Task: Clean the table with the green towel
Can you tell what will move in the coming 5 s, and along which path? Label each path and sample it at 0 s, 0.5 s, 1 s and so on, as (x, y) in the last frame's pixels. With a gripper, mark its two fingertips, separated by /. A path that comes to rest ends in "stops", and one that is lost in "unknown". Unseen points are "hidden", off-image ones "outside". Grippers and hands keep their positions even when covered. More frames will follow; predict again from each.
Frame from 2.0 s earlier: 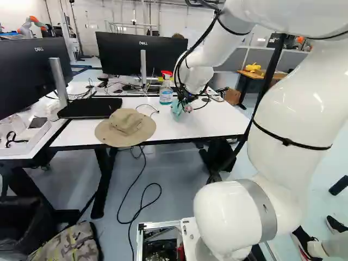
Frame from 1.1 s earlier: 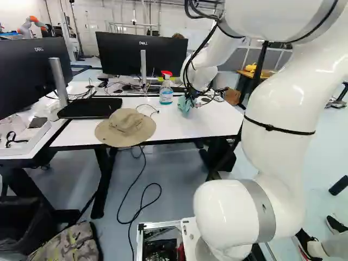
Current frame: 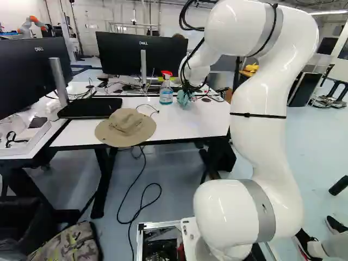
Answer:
green towel: (184, 98) (184, 101) (185, 102) (186, 103) (186, 104) (186, 104) (187, 104) (191, 104) (192, 103) (188, 102) (183, 102)
robot's right gripper: (185, 94)/(188, 94) (186, 97)/(188, 97) (185, 99)/(188, 99) (185, 101)/(188, 101) (185, 103)/(188, 104) (185, 106)/(188, 106) (187, 106)/(190, 106) (193, 106)/(196, 106) (194, 104)/(196, 104) (189, 101)/(191, 102) (183, 101)/(186, 101)

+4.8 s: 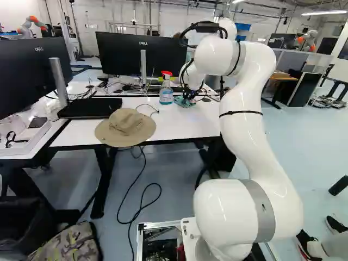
green towel: (184, 102) (182, 102) (185, 104) (187, 105) (192, 106) (192, 104) (190, 102) (186, 102) (185, 104) (186, 106) (187, 107)
robot's right gripper: (185, 101)/(187, 101) (181, 102)/(183, 103) (182, 105)/(184, 105) (187, 107)/(190, 107) (193, 106)/(196, 107) (194, 104)/(196, 104) (192, 101)/(194, 102) (187, 101)/(189, 101) (185, 103)/(188, 104) (187, 106)/(190, 107) (189, 105)/(191, 105)

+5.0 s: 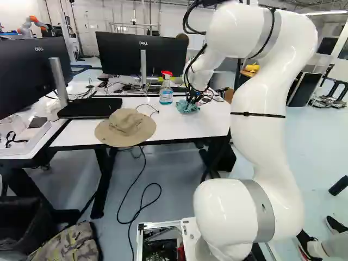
green towel: (187, 107) (185, 108) (185, 111) (185, 113) (184, 108) (183, 105) (182, 102) stops
robot's right gripper: (189, 105)/(191, 105) (187, 104)/(190, 104) (187, 108)/(190, 108) (187, 109)/(190, 109) (186, 103)/(189, 104) (185, 100)/(187, 100) (183, 97)/(186, 97) (182, 94)/(184, 95) (181, 95)/(183, 95) (180, 99)/(183, 99) (180, 102)/(182, 103)

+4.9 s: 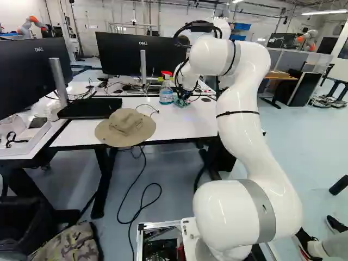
green towel: (182, 101) (181, 101) (181, 100) (182, 101) (183, 101) (183, 101) (182, 103) (181, 106) (179, 109) stops

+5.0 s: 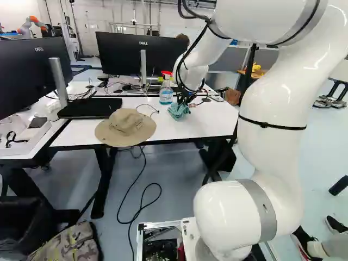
green towel: (178, 111) (180, 111) (181, 113) (182, 116) (183, 119) stops
robot's right gripper: (180, 106)/(182, 107) (180, 104)/(183, 105) (182, 107)/(185, 108) (183, 109)/(186, 110) (177, 108)/(193, 109) (175, 107)/(196, 109) (175, 106)/(197, 107) (177, 109)/(200, 110) (177, 109)/(200, 111) stops

